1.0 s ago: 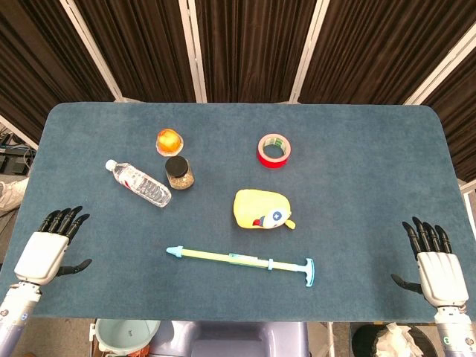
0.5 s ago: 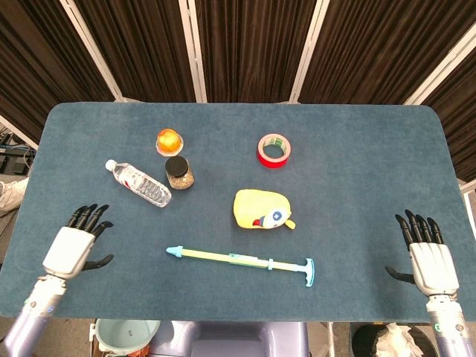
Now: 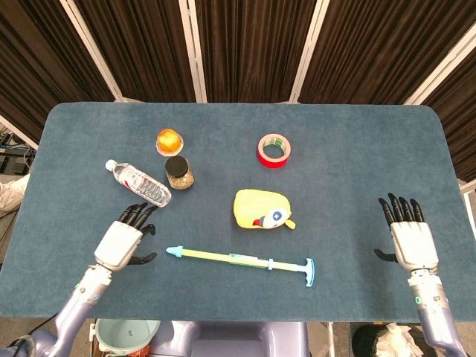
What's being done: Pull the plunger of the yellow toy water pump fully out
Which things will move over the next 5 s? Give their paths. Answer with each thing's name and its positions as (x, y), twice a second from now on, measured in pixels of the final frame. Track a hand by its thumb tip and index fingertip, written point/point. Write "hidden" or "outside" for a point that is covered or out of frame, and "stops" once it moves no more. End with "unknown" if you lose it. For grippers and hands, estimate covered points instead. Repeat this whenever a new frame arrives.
yellow and blue toy water pump: (241, 261) (241, 261) (243, 249) (245, 245) (250, 246) (259, 258) (262, 263) (262, 262) (263, 260) (263, 255) (267, 250)
left robot hand: (156, 254)/(153, 233) (180, 261)/(180, 240) (193, 261)/(193, 241) (197, 261)/(197, 239) (202, 264)/(203, 243) (210, 275)/(213, 253) (214, 278)/(216, 257) (215, 278)/(217, 256) (214, 275)/(216, 254) (212, 269)/(212, 250) (210, 263)/(207, 246)
right robot hand: (375, 250)/(380, 199) (376, 245)/(382, 194) (384, 243)/(392, 191) (374, 248)/(379, 198) (340, 270)/(340, 236) (320, 272)/(318, 242) (313, 270)/(310, 241) (310, 267)/(308, 240) (313, 263)/(312, 242) (316, 257)/(320, 239) (324, 251)/(331, 235)

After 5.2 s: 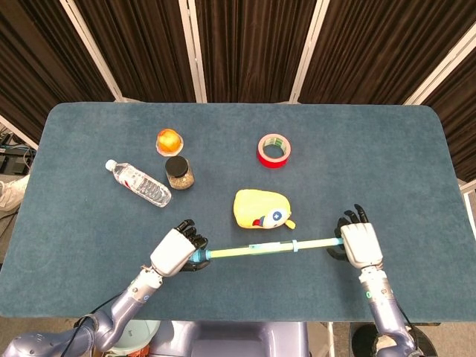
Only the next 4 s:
yellow and blue toy water pump: (269, 248) (272, 241) (274, 236) (276, 234) (278, 232) (278, 234) (268, 241) (261, 246) (261, 246)
left robot hand: (209, 262)/(205, 245) (198, 259)/(193, 243) (185, 259)/(180, 243) (179, 262)/(173, 247) (176, 266)/(171, 250) (177, 264)/(173, 249) (171, 261)/(172, 241) (158, 254)/(167, 215) (136, 244)/(137, 196)
right robot hand: (328, 249)/(336, 233) (344, 238)/(356, 222) (360, 227)/(372, 212) (370, 218)/(382, 204) (380, 210)/(393, 195) (378, 216)/(388, 196) (367, 234)/(368, 195) (362, 253)/(362, 205) (382, 243)/(388, 190)

